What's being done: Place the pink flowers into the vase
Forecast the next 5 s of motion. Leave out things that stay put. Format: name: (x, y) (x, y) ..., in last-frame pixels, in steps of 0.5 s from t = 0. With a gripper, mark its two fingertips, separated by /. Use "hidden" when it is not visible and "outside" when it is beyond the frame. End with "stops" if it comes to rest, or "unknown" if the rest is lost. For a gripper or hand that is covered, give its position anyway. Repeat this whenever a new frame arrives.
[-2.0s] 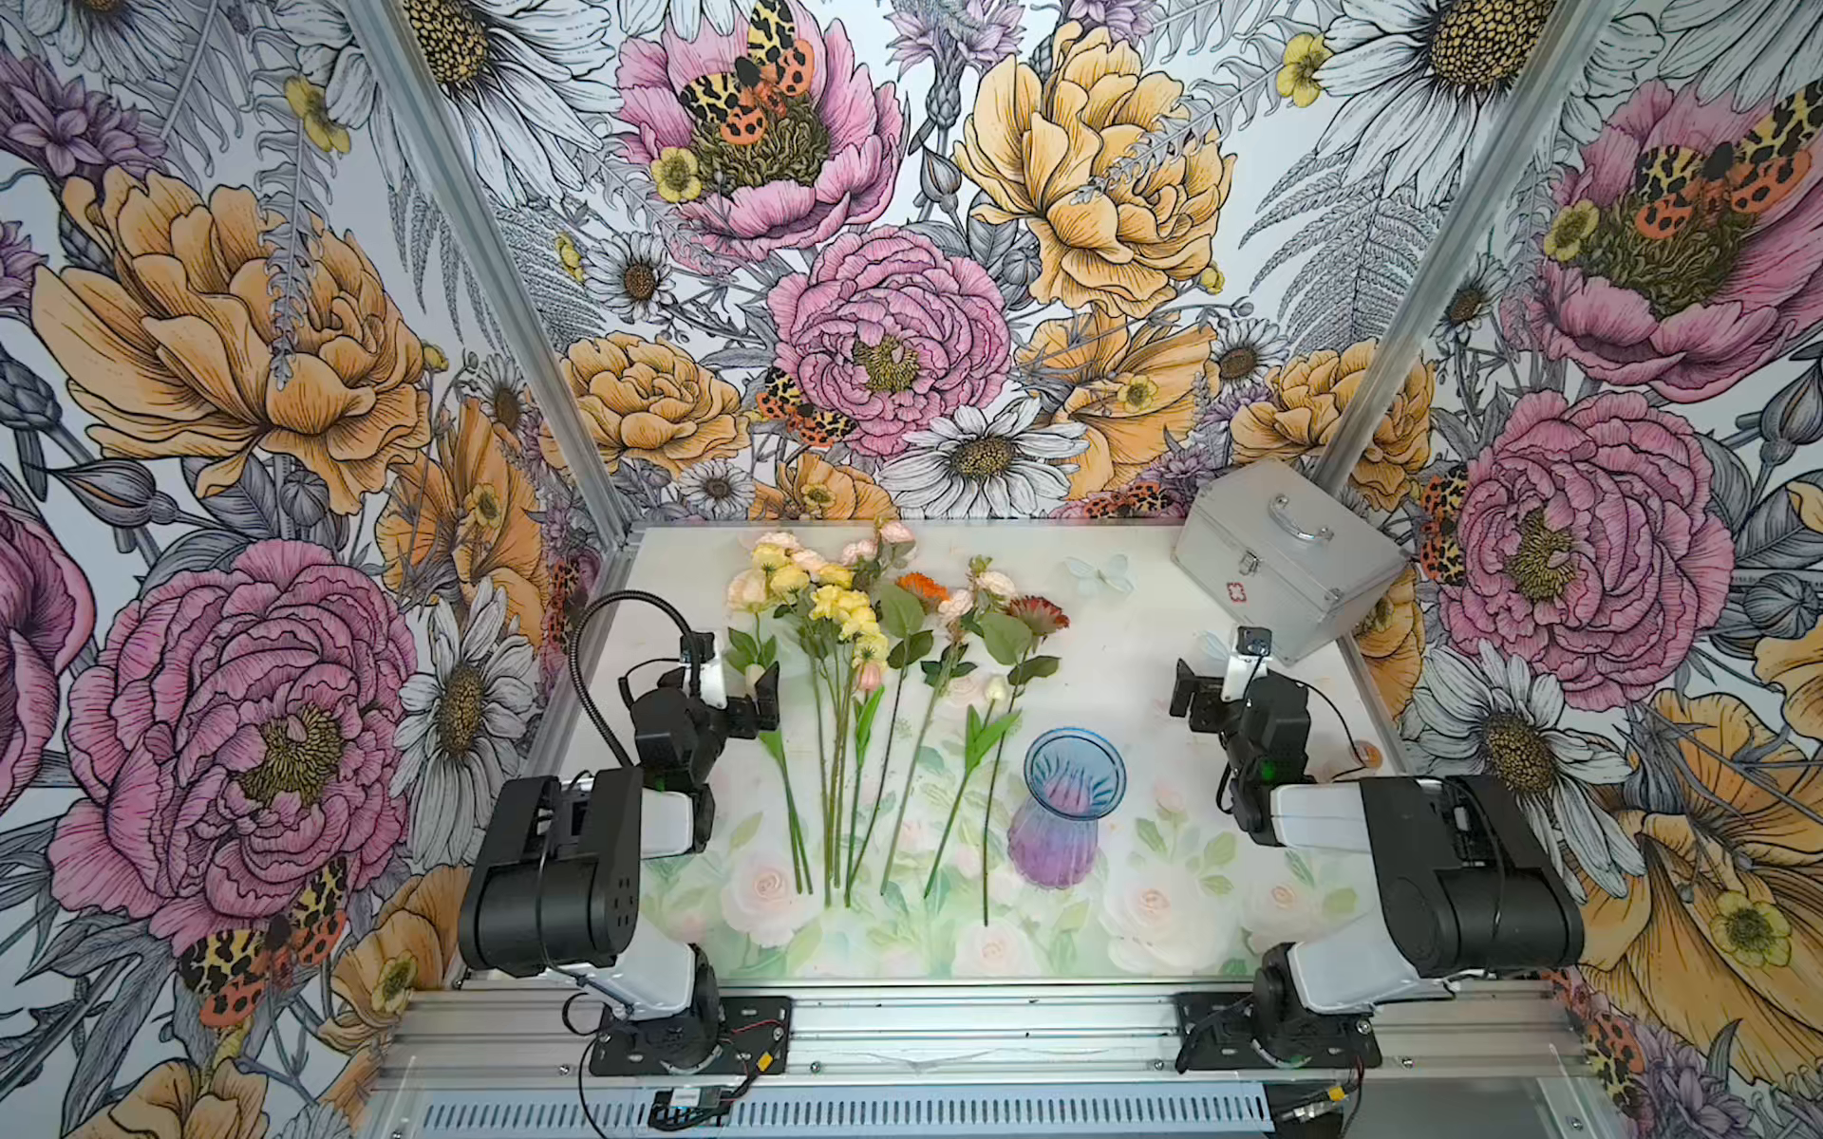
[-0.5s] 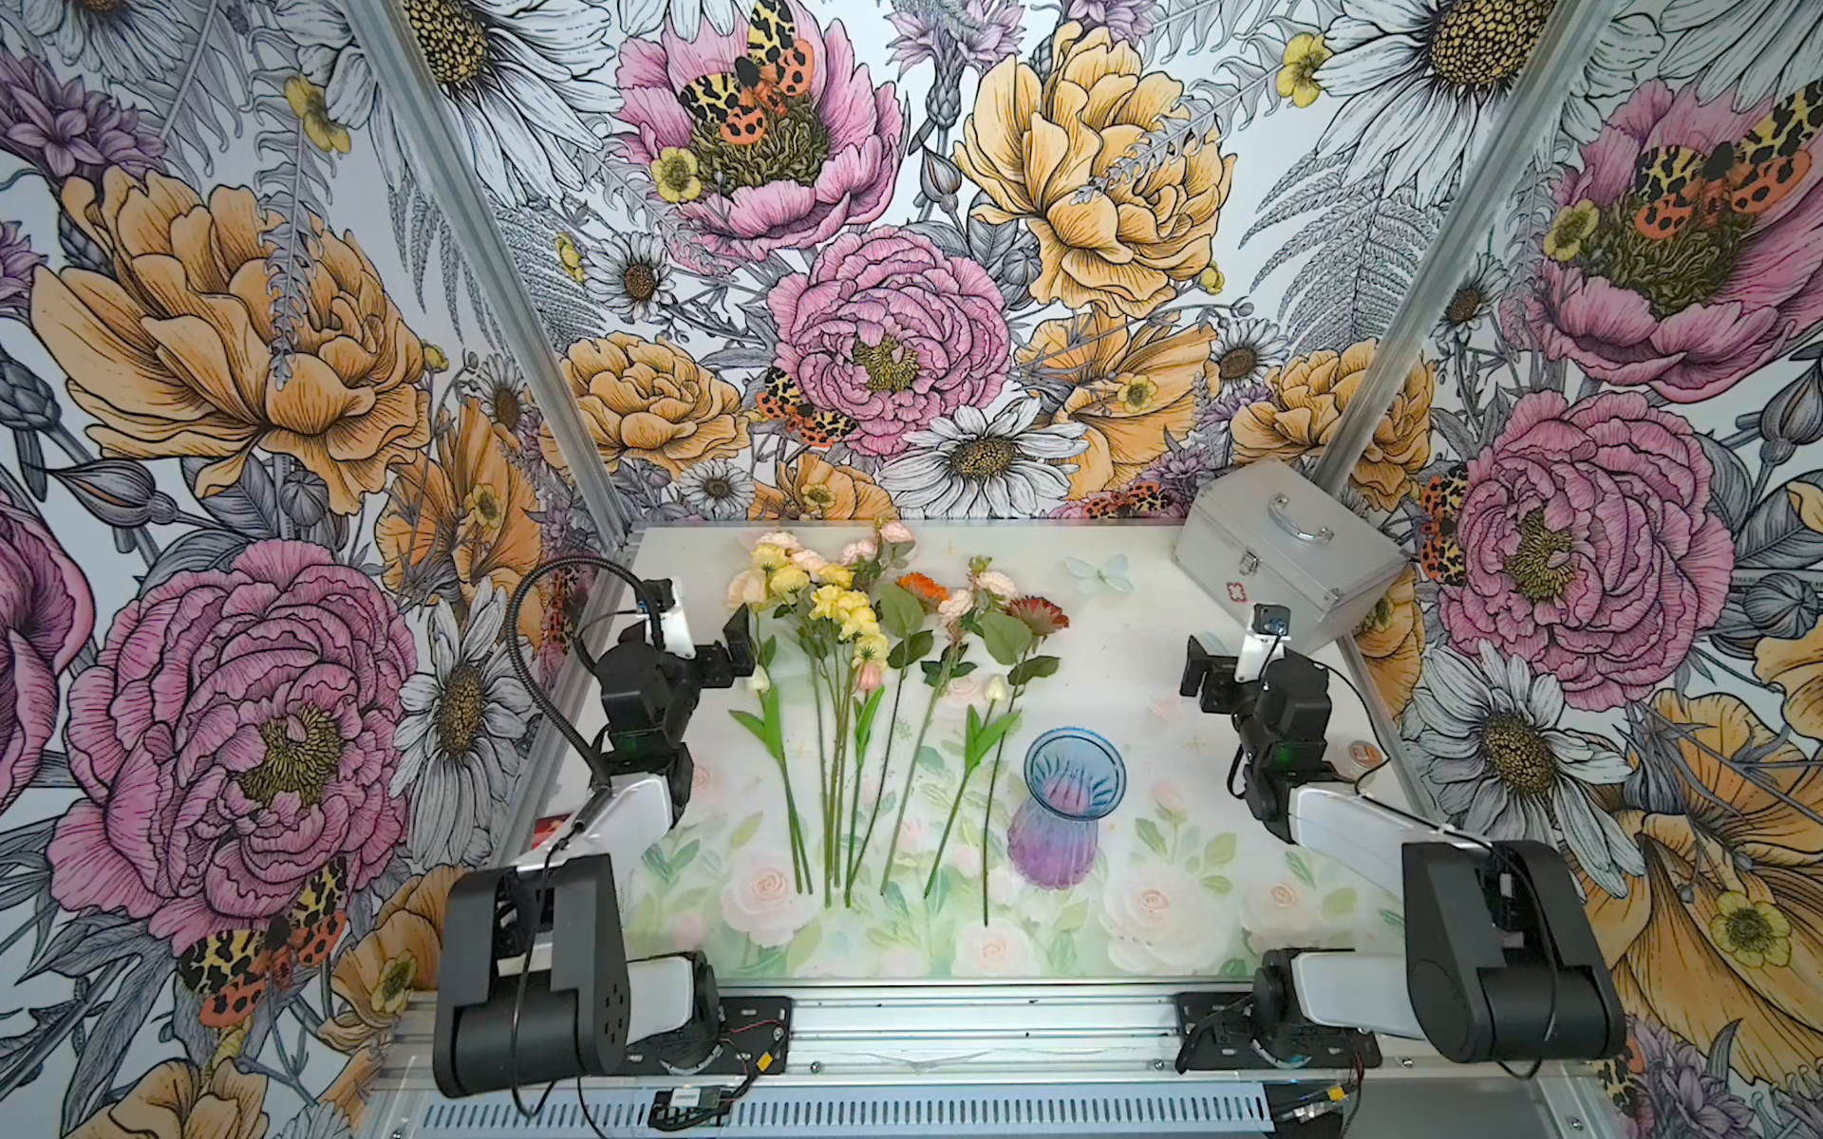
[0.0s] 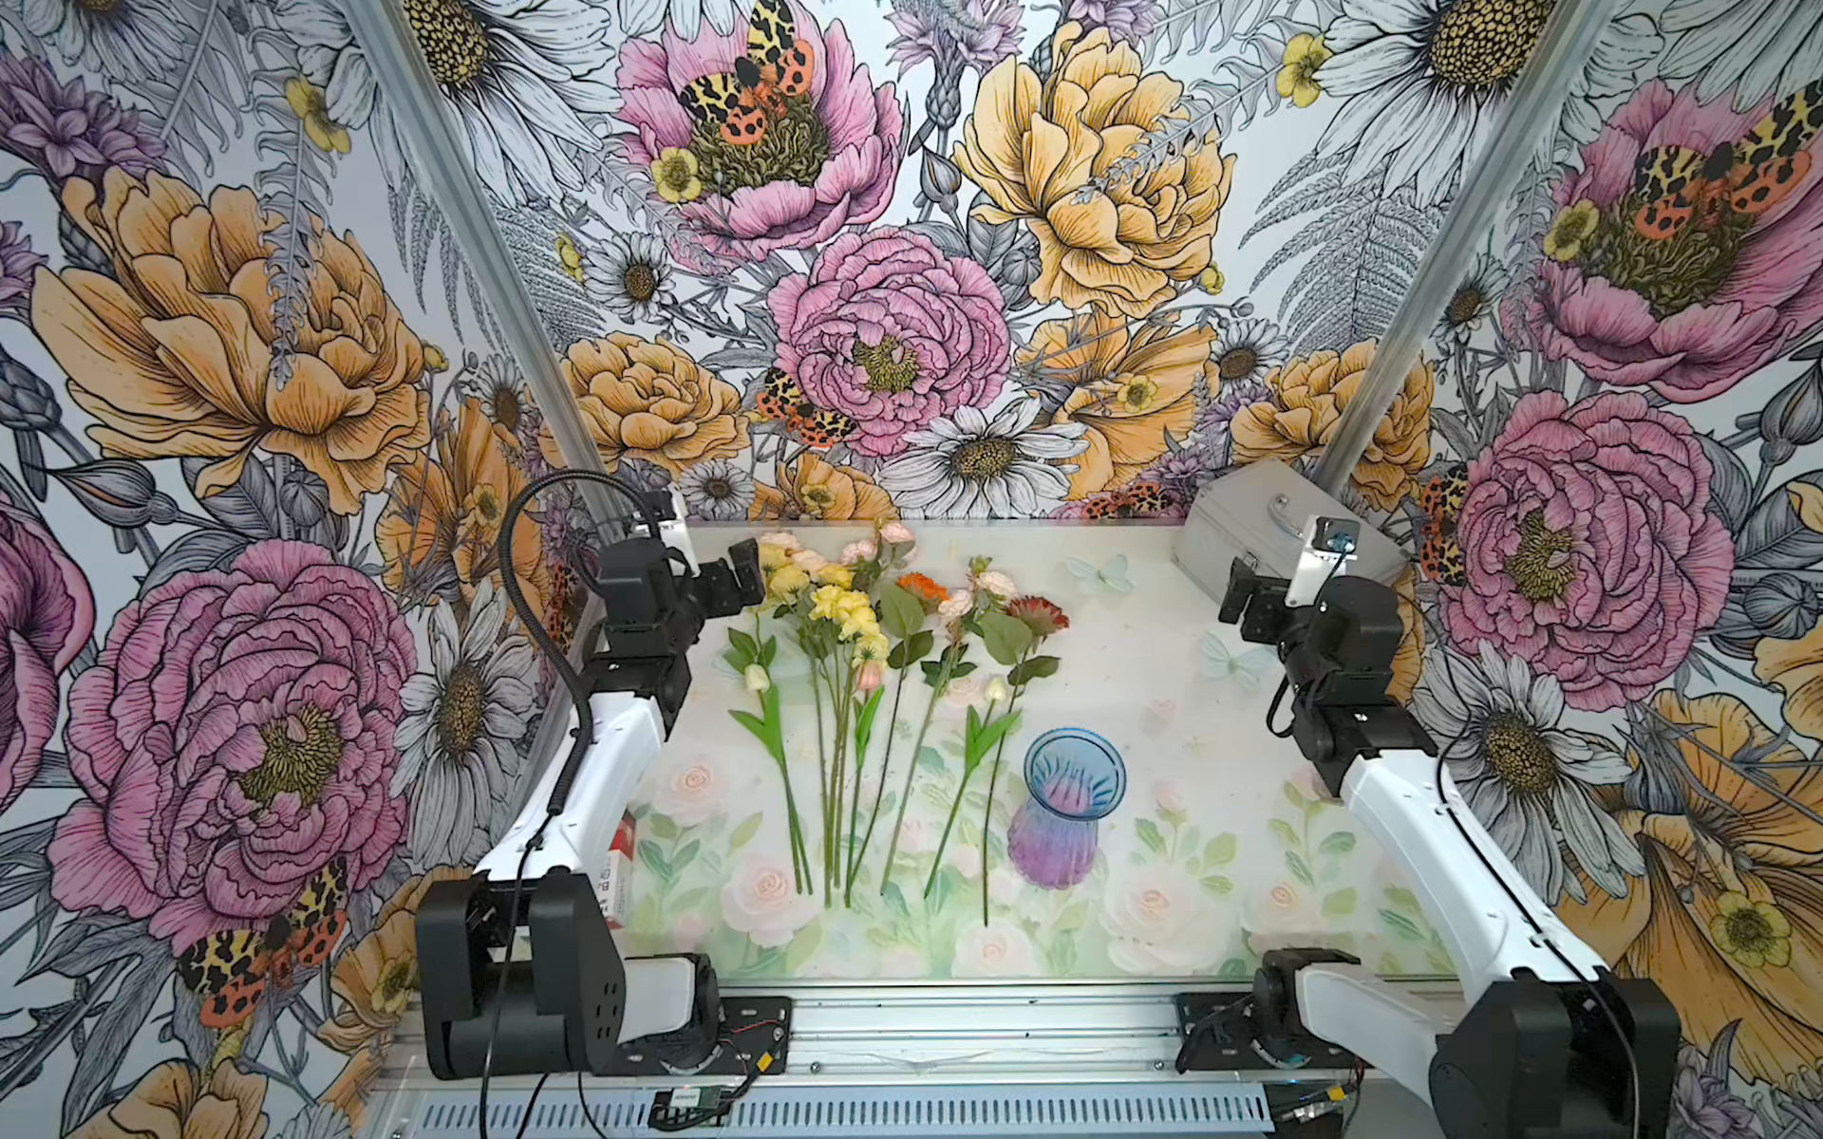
pink tulip: (860, 755) (860, 755) (860, 755) (860, 755) (861, 745) (862, 733) (860, 700) (849, 535) (883, 456) (894, 456) (902, 456)
left gripper: (761, 587)/(755, 541) (877, 644)/(874, 601) (900, 698)/(863, 695) (881, 733)/(849, 730) (874, 729)/(850, 726) (869, 715)/(854, 712) (863, 683)/(855, 681) (852, 510)/(849, 498) (892, 453)/(886, 444) (905, 450)/(899, 442) (914, 450)/(908, 441)
right gripper: (1219, 615)/(1236, 561) (1205, 587)/(1213, 521) (1196, 595)/(1199, 527) (1187, 616)/(1175, 543) (1179, 628)/(1157, 554) (1171, 637)/(1139, 562) (1165, 644)/(1122, 569) (1122, 592)/(1071, 527) (966, 532)/(994, 501) (939, 516)/(957, 485) (913, 518)/(930, 489)

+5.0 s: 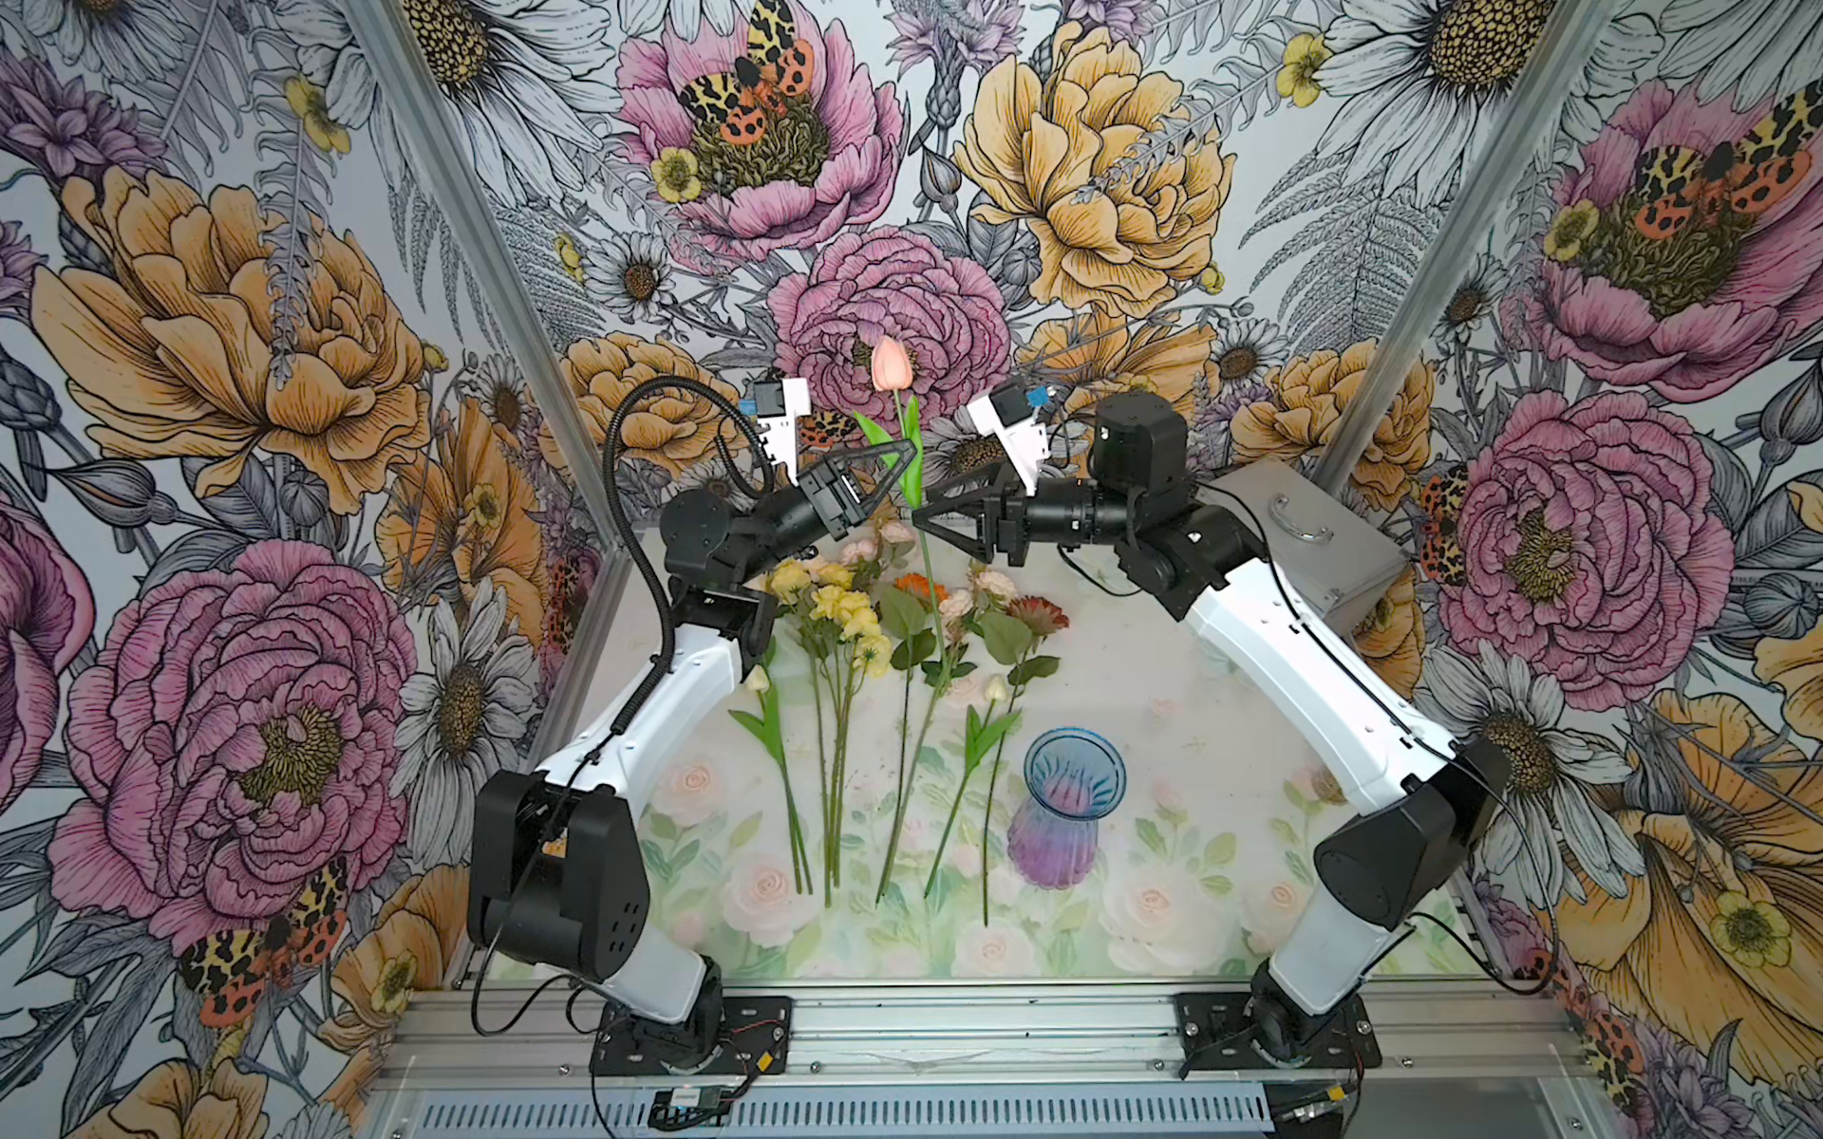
pink tulip: (903, 456) (920, 456) (923, 456) (930, 457) (1028, 484) (1065, 570) (1058, 658) (1068, 698) (1068, 703) (1065, 704) (1060, 752)
left gripper: (914, 450)/(909, 441) (929, 456)/(923, 447) (929, 463)/(922, 450) (923, 479)/(911, 457) (882, 498)/(868, 483) (863, 576)/(860, 547) (858, 590)/(855, 558) stops
right gripper: (911, 518)/(929, 490) (912, 507)/(928, 490) (915, 503)/(920, 495) (923, 502)/(926, 493) (1014, 518)/(1017, 509) (1048, 595)/(1051, 587) (1046, 677)/(1049, 669) (1057, 715)/(1060, 709) (1054, 718)/(1057, 709) (1051, 718)/(1061, 705) (1048, 726)/(1084, 679)

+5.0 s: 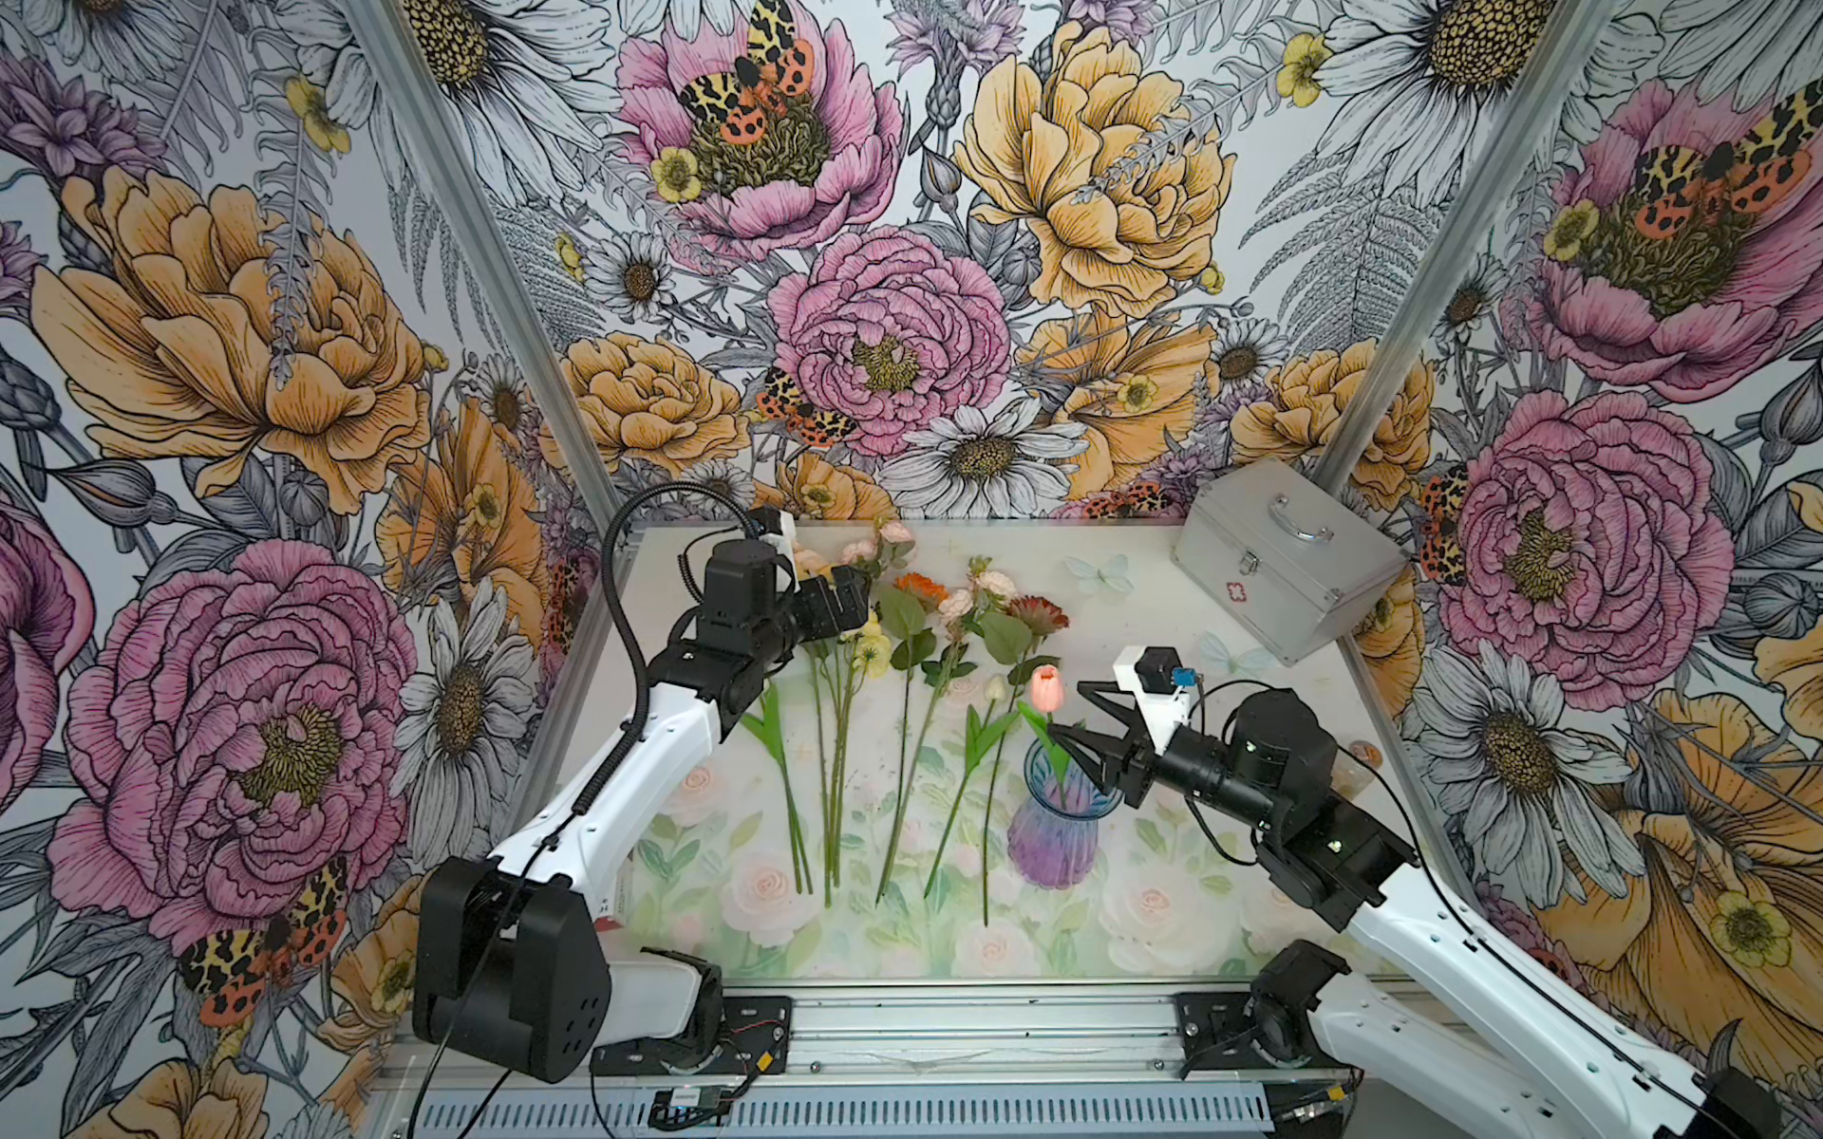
pale pink double-bloom rose stem: (940, 681) (940, 681) (940, 681) (940, 681) (940, 681) (940, 681) (933, 653) (920, 585) (893, 598) (868, 637) (865, 688)
left gripper: (869, 598)/(866, 567) (877, 598)/(874, 564) (929, 584)/(917, 552) (957, 655)/(924, 645) (958, 674)/(928, 668) (946, 673)/(933, 669) (941, 636)/(932, 633) (920, 558)/(911, 555) (890, 571)/(882, 568) (866, 611)/(857, 609) (866, 664)/(857, 662)
right gripper: (1045, 729)/(1080, 683) (1091, 683)/(1154, 621) (1157, 629)/(1242, 587) (1168, 625)/(1259, 591) (1175, 624)/(1266, 592) (1188, 624)/(1281, 595) (1188, 624)/(1282, 597) (1174, 624)/(1266, 593) (1149, 619)/(1236, 588) (1127, 615)/(1210, 583) (1122, 615)/(1204, 582)

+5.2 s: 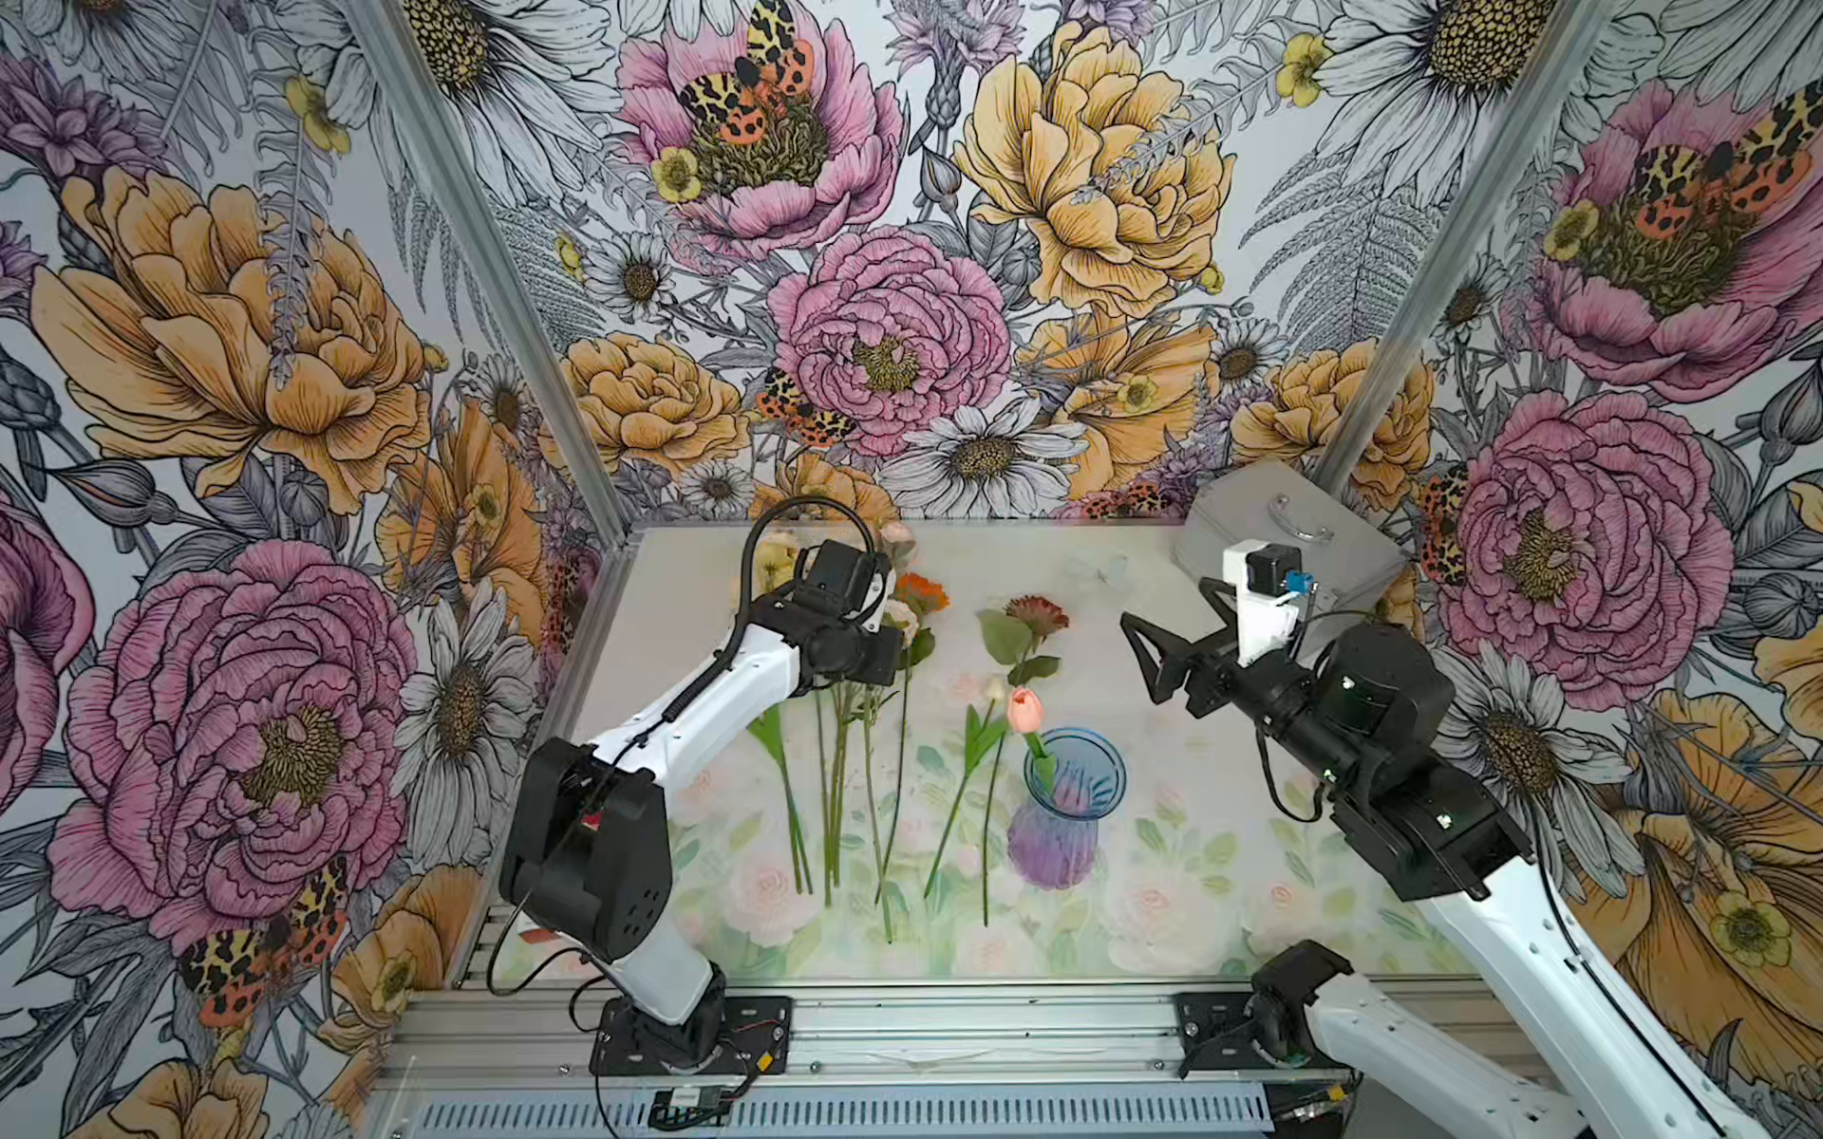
pale pink double-bloom rose stem: (863, 712) (874, 745) (888, 768) (892, 775) (892, 775) (892, 775) (892, 775) (894, 775) (905, 775) (894, 730) (883, 642)
left gripper: (866, 689)/(857, 686) (876, 714)/(868, 711) (893, 739)/(882, 736) (906, 746)/(883, 743) (913, 752)/(877, 749) (914, 778)/(877, 775) (914, 796)/(879, 793) (906, 798)/(891, 797) (903, 797)/(894, 797) (894, 763)/(886, 762) (886, 691)/(878, 687)

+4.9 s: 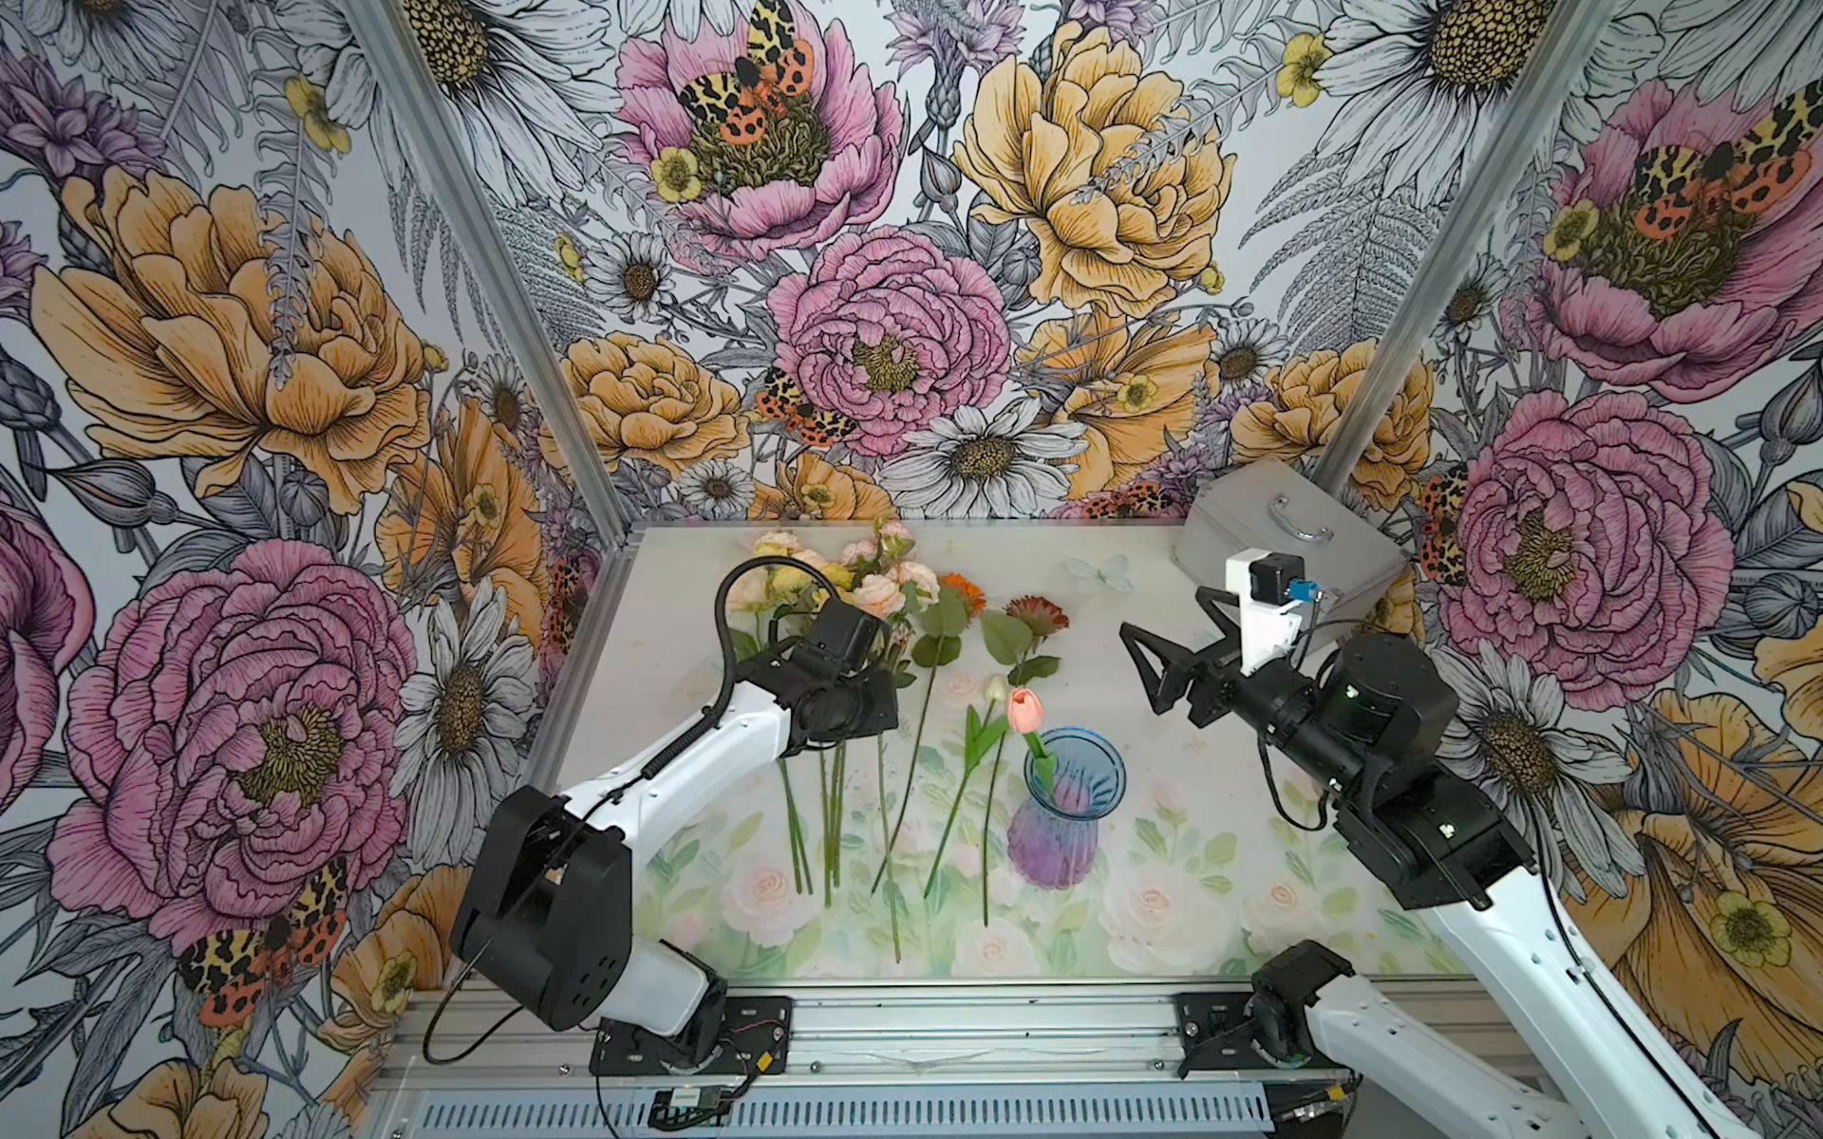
pale pink double-bloom rose stem: (880, 686) (891, 519) (906, 383) (942, 380) (986, 382) (988, 370) (988, 370) (996, 368) (1099, 305) (1294, 354) (1295, 454)
left gripper: (886, 729)/(877, 726) (886, 585)/(881, 577) (890, 469)/(888, 458) (917, 470)/(914, 461) (952, 480)/(949, 471) (955, 473)/(952, 464) (957, 473)/(954, 464) (981, 497)/(922, 459) (900, 521)/(852, 515) (893, 532)/(849, 525) (892, 546)/(851, 537)
right gripper: (1120, 626)/(1196, 589) (1091, 584)/(1162, 544) (1053, 534)/(1115, 490) (985, 461)/(1030, 420) (947, 421)/(986, 402) (943, 410)/(963, 404) (946, 410)/(952, 402) (948, 405)/(954, 396) (1043, 347)/(1048, 339) (1179, 406)/(1187, 395) (1190, 502)/(1197, 491)

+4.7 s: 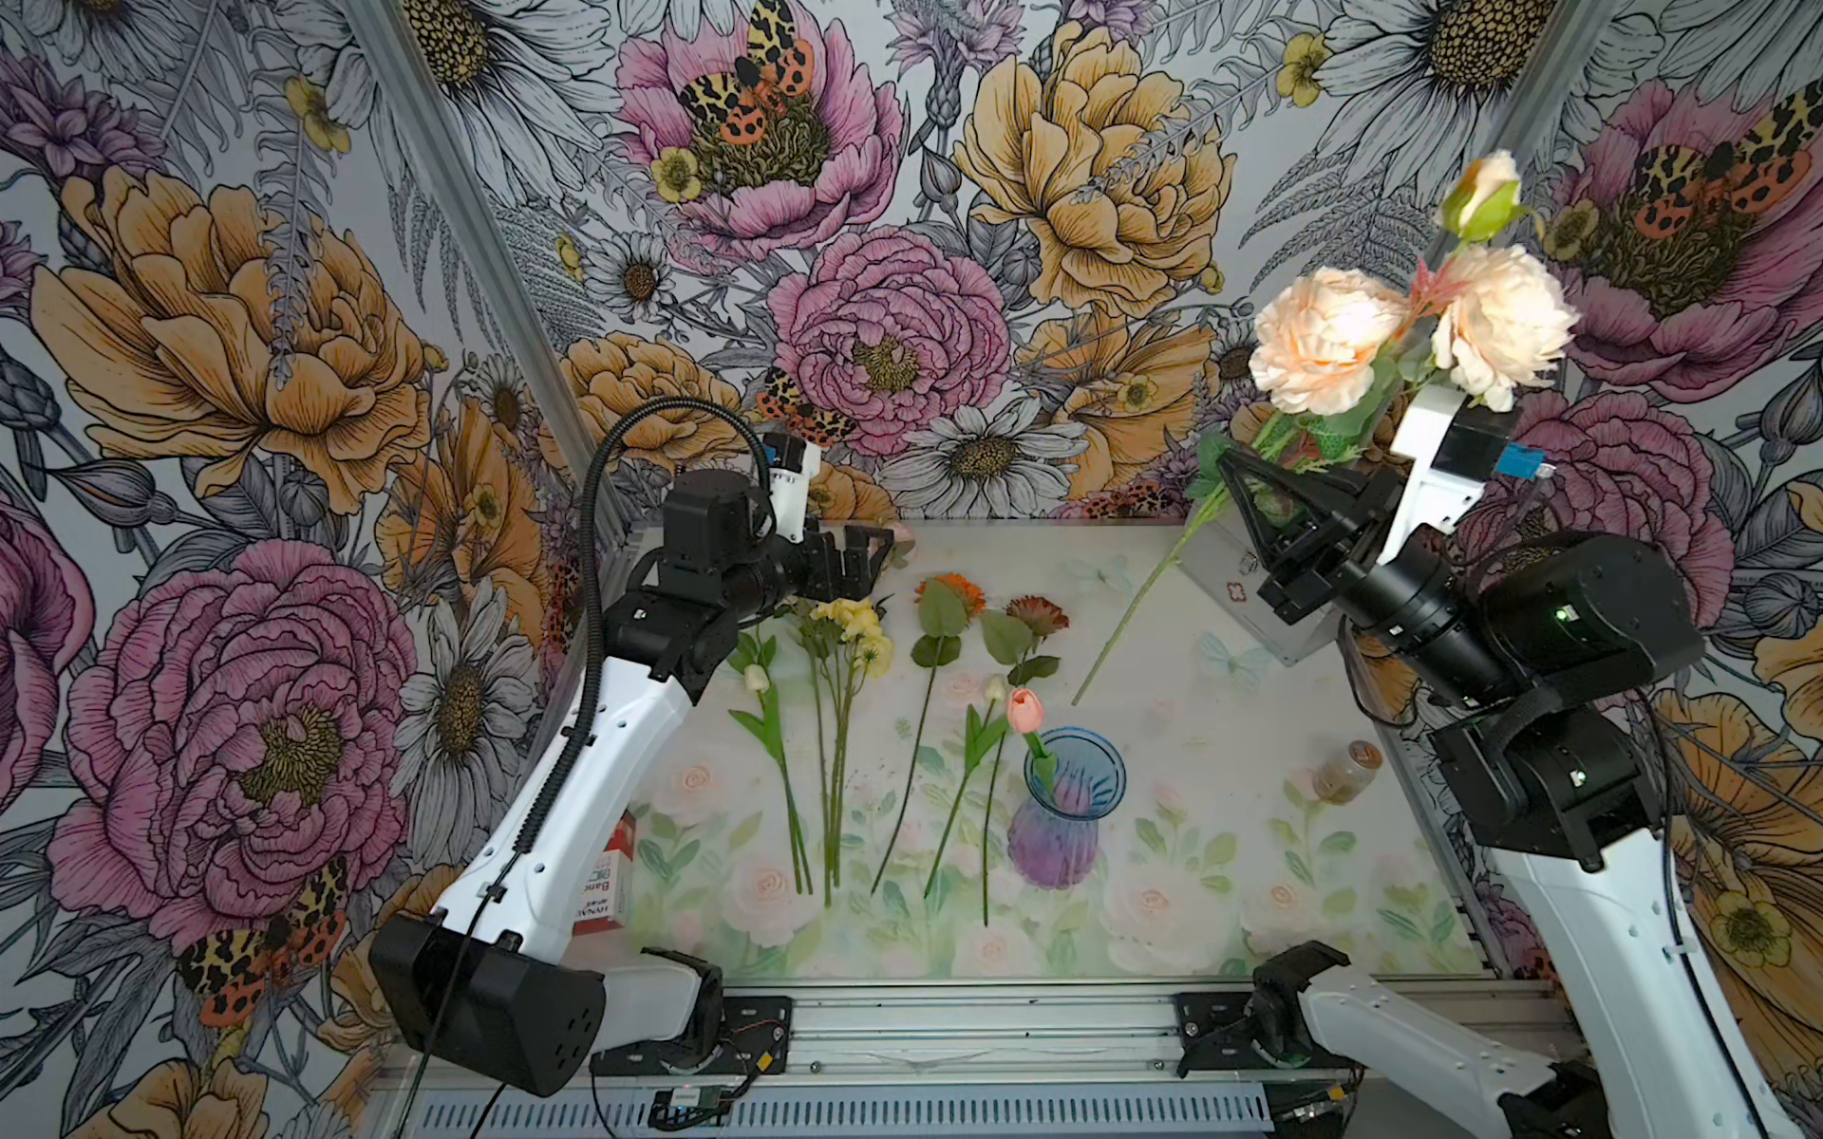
pale pink double-bloom rose stem: (1350, 407) (1258, 486) (1181, 558) (1144, 594) (1120, 611) (1104, 615) stops
left gripper: (894, 535)/(852, 527) (891, 552)/(850, 544) (890, 564)/(850, 555) (893, 567)/(855, 557) (894, 569)/(857, 558) (899, 572)/(861, 558) (893, 567)/(861, 545) (881, 568)/(853, 541) (859, 579)/(833, 548) (852, 624)/(817, 608) (860, 667)/(817, 664)
right gripper: (1216, 458)/(1225, 447) (1172, 530)/(1179, 521) (1132, 595)/(1138, 586) (1104, 631)/(1109, 622) (1083, 649)/(1089, 641) (1078, 662)/(1106, 641) (1108, 681)/(1158, 652) (1148, 684)/(1214, 654) (1180, 678)/(1257, 650) stops

